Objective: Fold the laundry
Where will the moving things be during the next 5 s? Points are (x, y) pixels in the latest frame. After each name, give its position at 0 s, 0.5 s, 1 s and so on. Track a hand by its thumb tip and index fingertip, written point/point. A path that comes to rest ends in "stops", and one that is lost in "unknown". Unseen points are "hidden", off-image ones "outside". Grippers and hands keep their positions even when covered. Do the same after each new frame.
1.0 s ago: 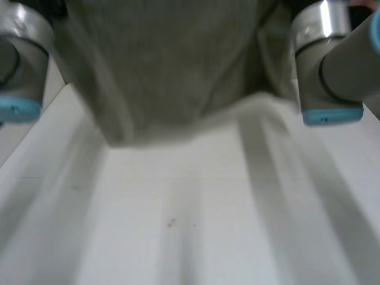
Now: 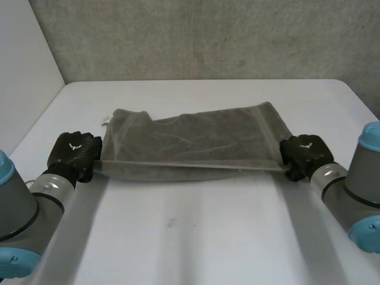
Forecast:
gray towel: (196, 142) (199, 149) (205, 180) (199, 166) (199, 155) (199, 160) (198, 160) (225, 162) (238, 165) (201, 166) (198, 165)
left robot hand: (97, 166)/(100, 158) (94, 179)/(97, 172) (81, 222)/(94, 208) (104, 149)/(111, 139) (116, 127)/(126, 110) (110, 131)/(126, 93) (99, 144)/(107, 90) (96, 150)/(101, 90) (99, 154)/(104, 94) (104, 162)/(112, 102) (123, 160)/(135, 103)
right robot hand: (286, 172)/(284, 161) (301, 176)/(299, 166) (354, 210)/(335, 193) (299, 139)/(291, 129) (293, 112)/(290, 94) (303, 118)/(299, 88) (309, 162)/(302, 137) (345, 169)/(337, 146) (313, 162)/(304, 143) (147, 172)/(136, 162) (202, 162)/(193, 146)

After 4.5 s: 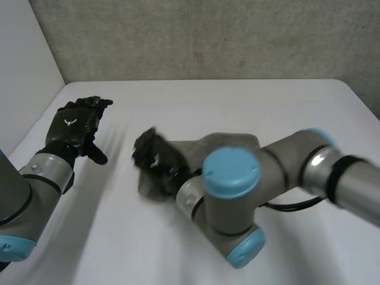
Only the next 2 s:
gray towel: (201, 166) (198, 165) (196, 164) (183, 169) (179, 172)
left robot hand: (104, 162)/(112, 102) (123, 160)/(135, 103) (141, 159)/(158, 103) (133, 143)/(141, 83) (150, 166)/(156, 115)
right robot hand: (147, 172)/(136, 162) (202, 162)/(193, 146) (258, 152)/(249, 130) (212, 156)/(197, 111) (197, 177)/(183, 129)

